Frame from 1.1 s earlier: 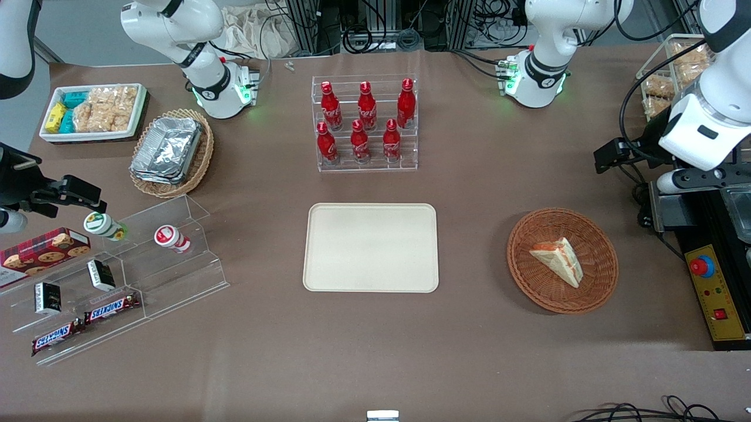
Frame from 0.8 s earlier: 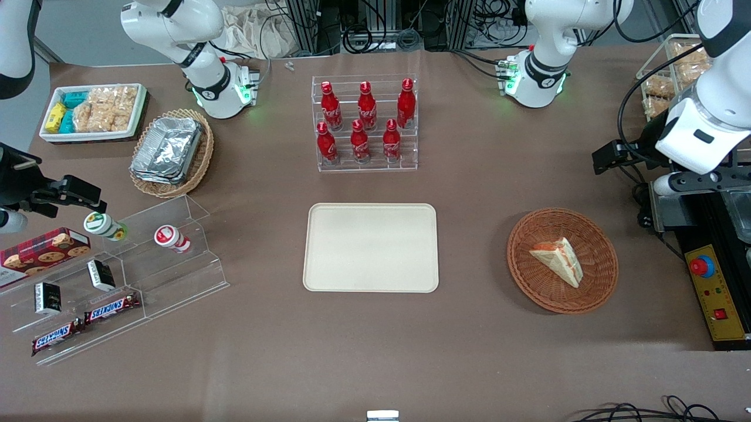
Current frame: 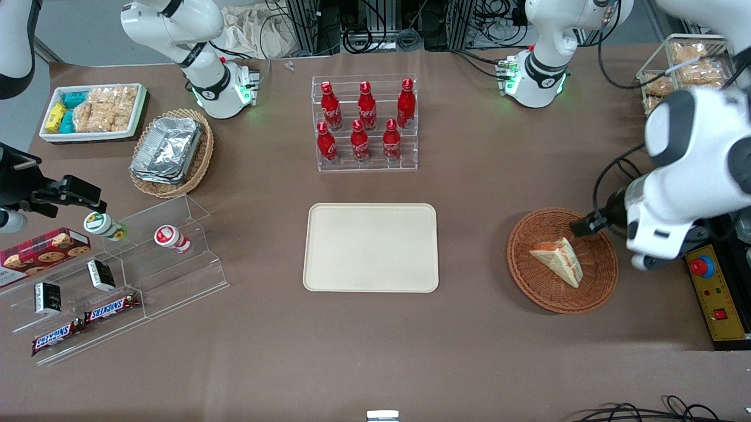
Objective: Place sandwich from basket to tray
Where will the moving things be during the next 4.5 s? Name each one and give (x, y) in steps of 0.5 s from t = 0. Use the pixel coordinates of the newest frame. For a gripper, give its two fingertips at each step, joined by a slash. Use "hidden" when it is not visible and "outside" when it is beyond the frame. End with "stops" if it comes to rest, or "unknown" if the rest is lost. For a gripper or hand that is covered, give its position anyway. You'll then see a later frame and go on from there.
triangular sandwich: (560, 259) (560, 259) (560, 260) (552, 257) (518, 241) (470, 242) (425, 244) hidden hidden (424, 241)
gripper: (577, 234)/(610, 214) (553, 266)/(576, 243) (548, 272)/(564, 253) (559, 265)/(567, 256) (499, 233)/(506, 231) (430, 229)/(436, 229) (420, 237)/(428, 237) (406, 242)/(435, 243) (430, 248)/(467, 244) (524, 202)/(568, 195)

